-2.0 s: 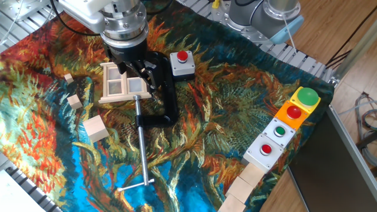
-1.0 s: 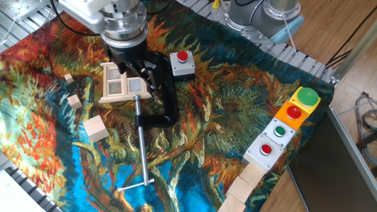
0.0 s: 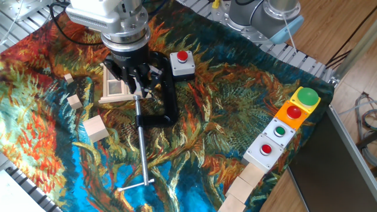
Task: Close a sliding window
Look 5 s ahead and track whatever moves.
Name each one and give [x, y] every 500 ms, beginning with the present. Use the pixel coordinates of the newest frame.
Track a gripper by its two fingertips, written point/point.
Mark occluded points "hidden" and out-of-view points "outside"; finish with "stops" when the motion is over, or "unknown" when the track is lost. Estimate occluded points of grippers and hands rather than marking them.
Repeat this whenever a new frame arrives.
gripper: [140, 93]/[140, 93] [140, 94]/[139, 94] [143, 98]/[142, 98] [142, 101]/[141, 101] [135, 98]/[135, 98] [131, 96]/[131, 96] [129, 93]/[128, 93] [128, 89]/[128, 89] [134, 88]/[134, 88] [136, 83]/[135, 83] [134, 84]/[134, 84]

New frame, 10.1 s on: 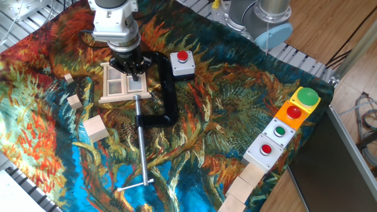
wooden sliding window sash: [135, 83] [135, 81] [135, 80] [135, 79] [135, 79] [135, 79] [135, 79] [135, 79] [135, 79] [135, 77] [135, 75]
gripper: [137, 80]/[137, 80] [138, 76]/[137, 76] [139, 72]/[138, 72] [138, 71]/[138, 71] [136, 74]/[136, 74] [135, 77]/[135, 77] [136, 78]/[135, 78] [137, 78]/[136, 78] [137, 77]/[136, 77] [136, 75]/[136, 75] [137, 70]/[136, 70]

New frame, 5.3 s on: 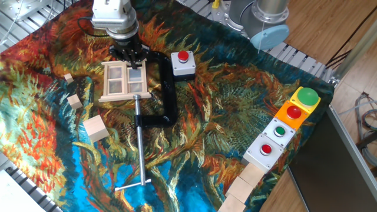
gripper: [137, 68]/[136, 68] [138, 68]/[137, 68] [137, 71]/[137, 71] [137, 73]/[137, 73] [137, 73]/[137, 73] [137, 69]/[137, 69] [137, 66]/[137, 66] [138, 65]/[138, 65] [133, 66]/[133, 66] [143, 78]/[143, 77] [147, 81]/[146, 81]

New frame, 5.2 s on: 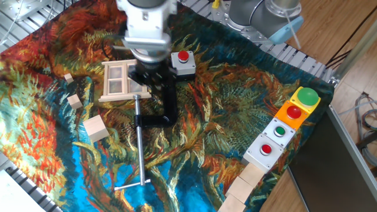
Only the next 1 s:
gripper: [154, 90]/[153, 90] [163, 101]/[162, 101] [173, 114]/[172, 114]

